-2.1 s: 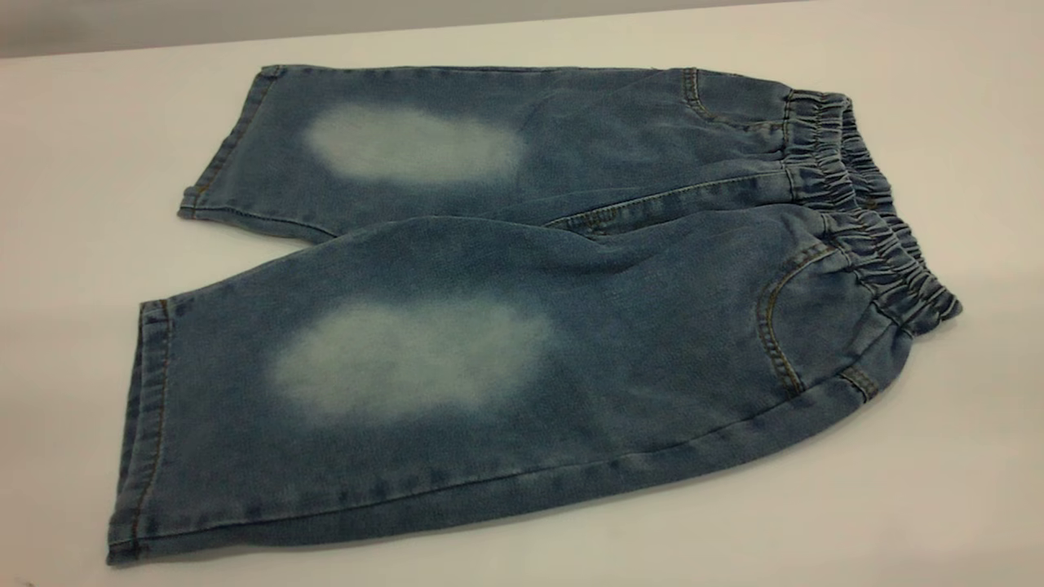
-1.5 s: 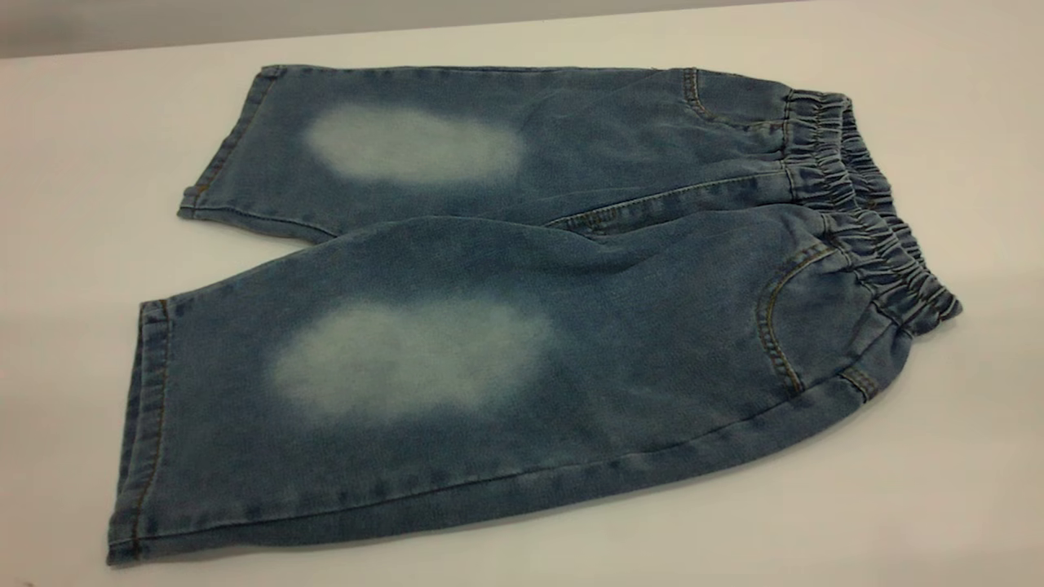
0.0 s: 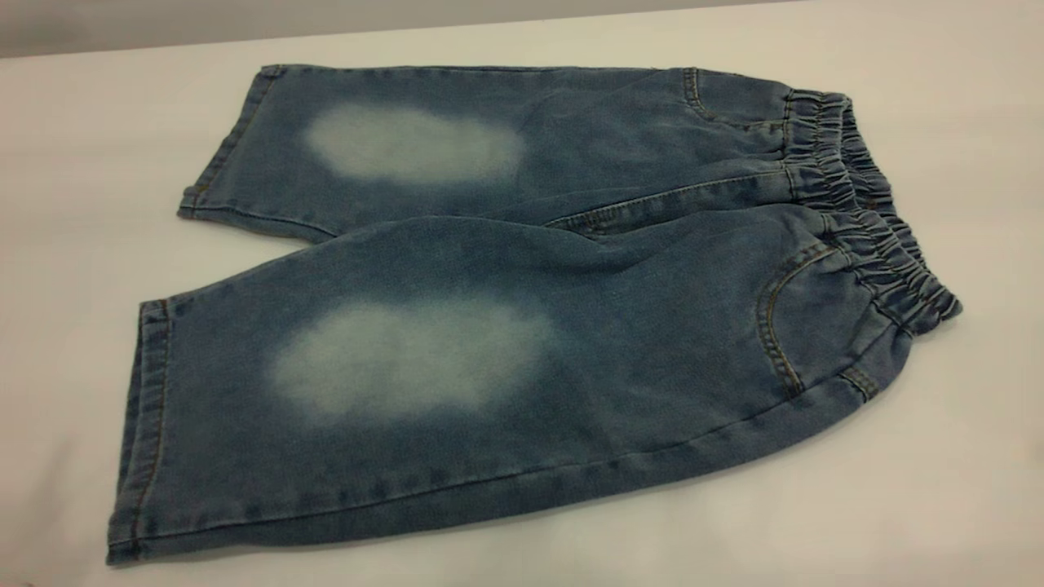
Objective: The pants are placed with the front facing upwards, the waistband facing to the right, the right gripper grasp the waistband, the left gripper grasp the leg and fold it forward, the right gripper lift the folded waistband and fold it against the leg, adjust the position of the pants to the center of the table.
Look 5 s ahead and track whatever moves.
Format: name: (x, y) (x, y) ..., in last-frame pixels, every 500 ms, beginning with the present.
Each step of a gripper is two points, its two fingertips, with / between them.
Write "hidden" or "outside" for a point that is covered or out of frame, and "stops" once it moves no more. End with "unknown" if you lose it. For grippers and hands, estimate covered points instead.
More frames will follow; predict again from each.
robot's right gripper: outside outside (1030, 105)/outside (917, 163)/(985, 196) (969, 165)/(1021, 214) (936, 259)/(983, 305) (930, 293)/(977, 337) (931, 284)/(979, 326) (930, 290)/(978, 332) (912, 293)/(956, 337) (888, 265)/(925, 312)

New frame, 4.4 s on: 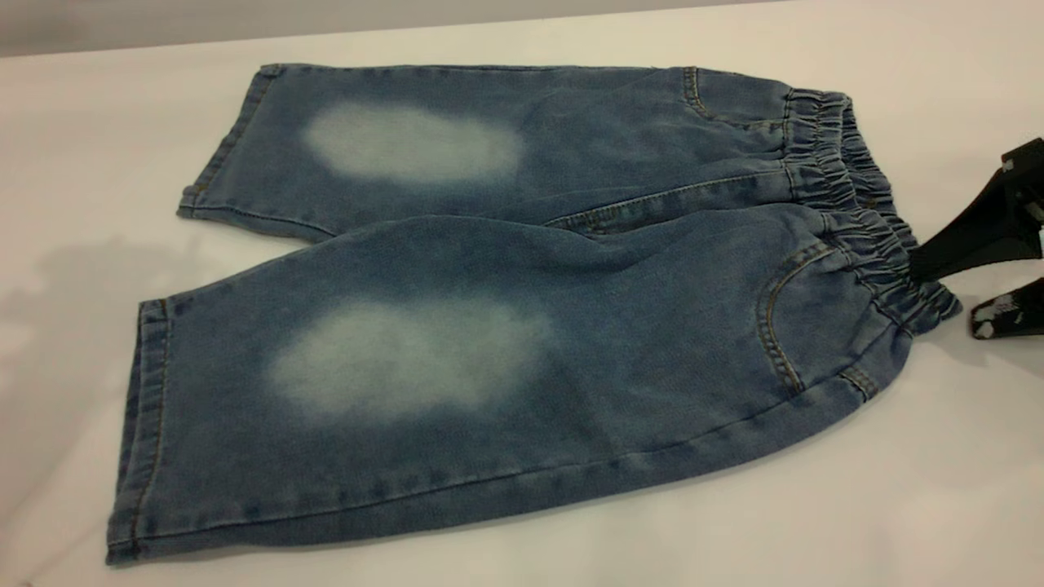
robot's left gripper: outside outside outside outside outside outside outside/(7, 30) outside/(57, 268) (76, 355)/(140, 378) (106, 478)/(165, 513) (124, 490)/(182, 524)
robot's right gripper: (918, 296)/(963, 339) (893, 274)/(932, 320) (880, 250)/(912, 298) (882, 255)/(915, 301) (895, 275)/(902, 286) (898, 276)/(900, 279) (895, 244)/(897, 247) (896, 234)/(898, 237) stops

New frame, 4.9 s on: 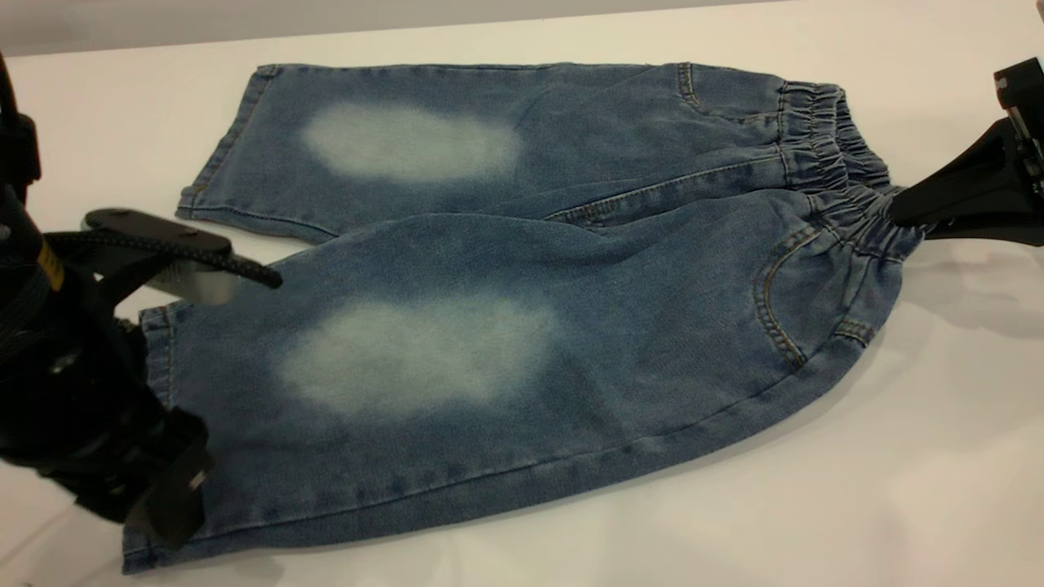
blue denim pants: (507, 289) (507, 289) (507, 289) (506, 291) (515, 270) (529, 236) (543, 201) (536, 164) (521, 138) (480, 111) (475, 108)
robot's left gripper: (114, 499)/(171, 534) (128, 530)/(184, 564) (142, 534)/(183, 557) (157, 550)/(161, 552) (143, 495)/(147, 497) (141, 374)/(146, 375) (208, 177)/(212, 178) (242, 75)/(247, 76) outside outside outside
robot's right gripper: (897, 235)/(898, 238) (897, 235)/(898, 238) (897, 235)/(898, 238) (896, 235)/(898, 237) (896, 234)/(898, 237) (906, 190)/(908, 193) (904, 158)/(906, 161) (903, 82)/(905, 86) (907, 61)/(908, 65) (916, 21)/(918, 25) (924, 21)/(926, 24)

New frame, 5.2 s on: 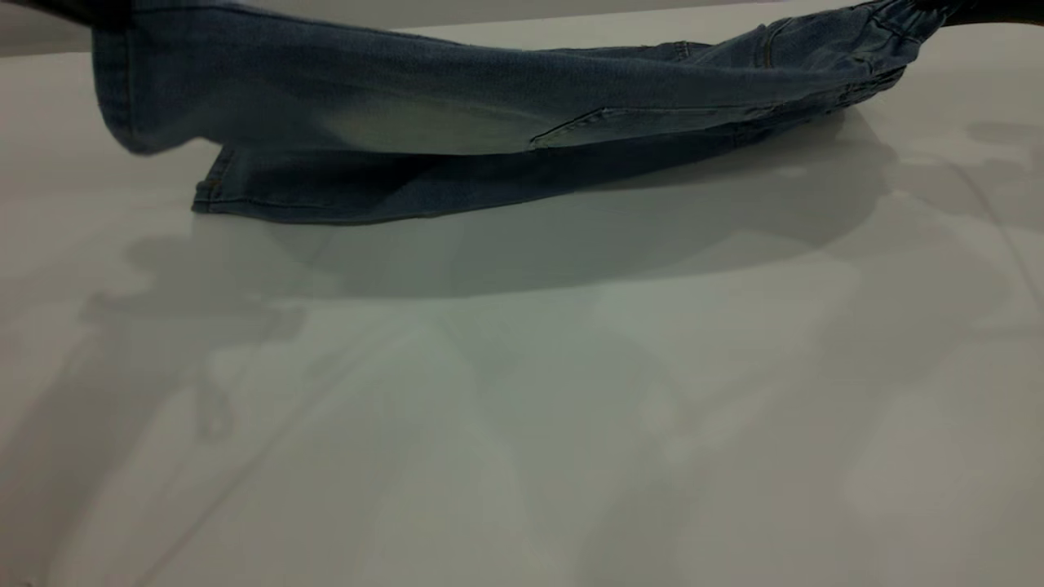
blue denim pants: (473, 106) (470, 101) (480, 116) (490, 107) (493, 98) (487, 94) (477, 91) (468, 92) (461, 94) (465, 93) (472, 96)
robot's left gripper: (114, 26)/(119, 25) (107, 5)/(113, 4) (141, 58)/(146, 57) (184, 56)/(189, 55) (204, 31)/(209, 30) (208, 9)/(213, 8) (131, 2)/(135, 1) (156, 14)/(160, 13) outside outside outside
robot's right gripper: (924, 24)/(926, 27) (931, 43)/(933, 47) (923, 44)/(925, 47) (924, 28)/(926, 31) (893, 43)/(895, 46) (838, 27)/(841, 30) (830, 45)/(834, 50) (830, 43)/(841, 53) (823, 26)/(861, 61) stops

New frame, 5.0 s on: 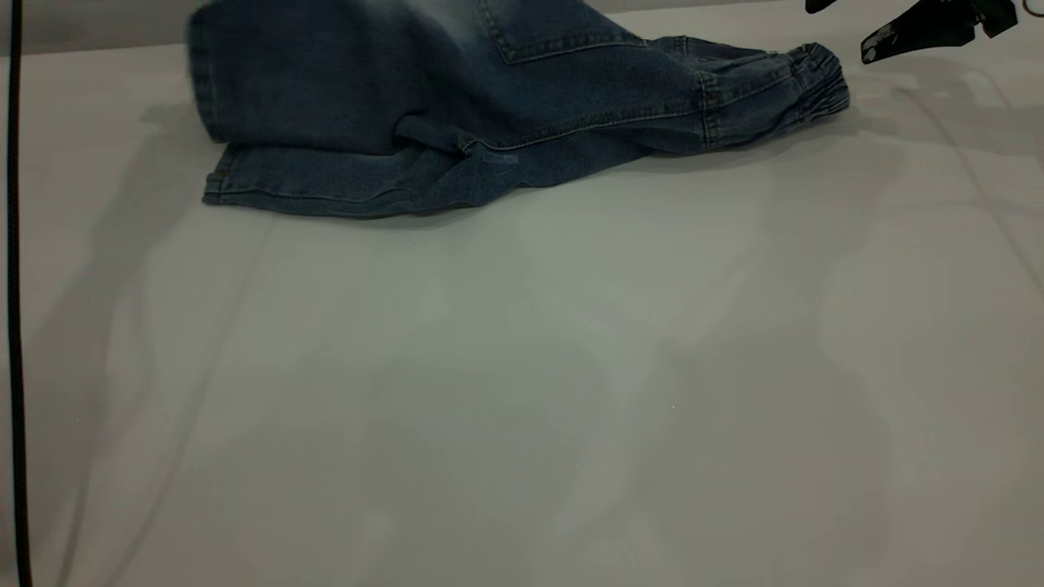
robot's left gripper: outside (183, 9)/(232, 8) (212, 14)/(257, 18) (252, 18)/(298, 21) (272, 17)/(318, 19) (275, 11)/(321, 14) (277, 7)/(322, 10) outside outside/(503, 1) (501, 101)/(543, 107) (502, 108)/(544, 114)
robot's right gripper: (820, 26)/(859, 62) (817, 12)/(854, 51) (808, 38)/(845, 85) (787, 83)/(821, 132) (785, 63)/(817, 113) (780, 79)/(811, 126) (793, 106)/(798, 113) (798, 70)/(801, 74) outside outside outside

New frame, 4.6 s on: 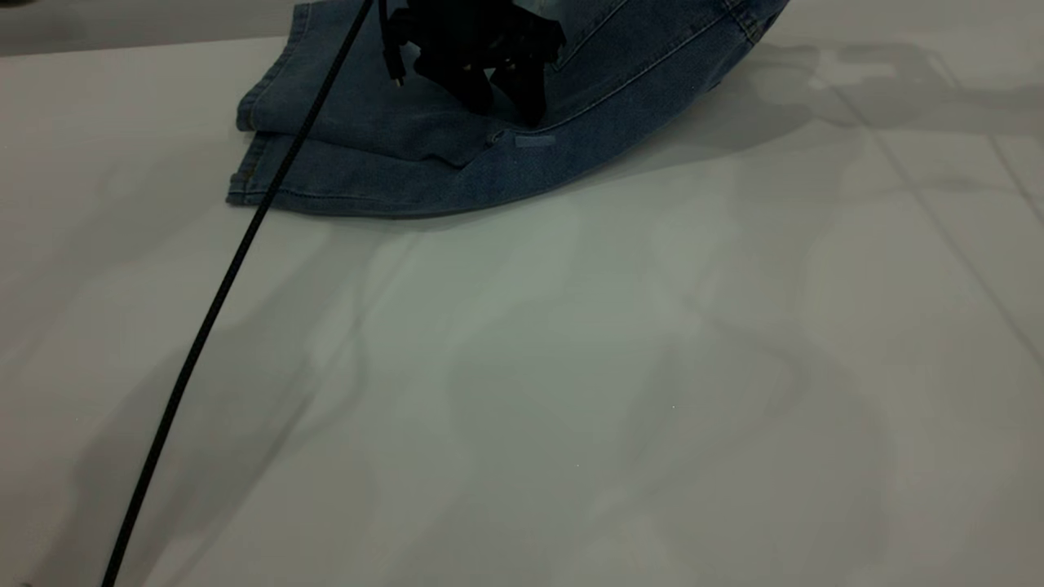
blue denim pants: (480, 88) (471, 88) (466, 88) (465, 88) (464, 88) (463, 88) (439, 88) (417, 90) (412, 97) (411, 104) (408, 112)
robot's left gripper: (502, 103)/(544, 110) (503, 108)/(544, 114) (485, 94)/(526, 102) (379, 0)/(425, 12) (358, 50)/(403, 61) (355, 117)/(398, 130) (356, 126)/(399, 138) (356, 126)/(399, 139) outside/(364, 15) outside outside

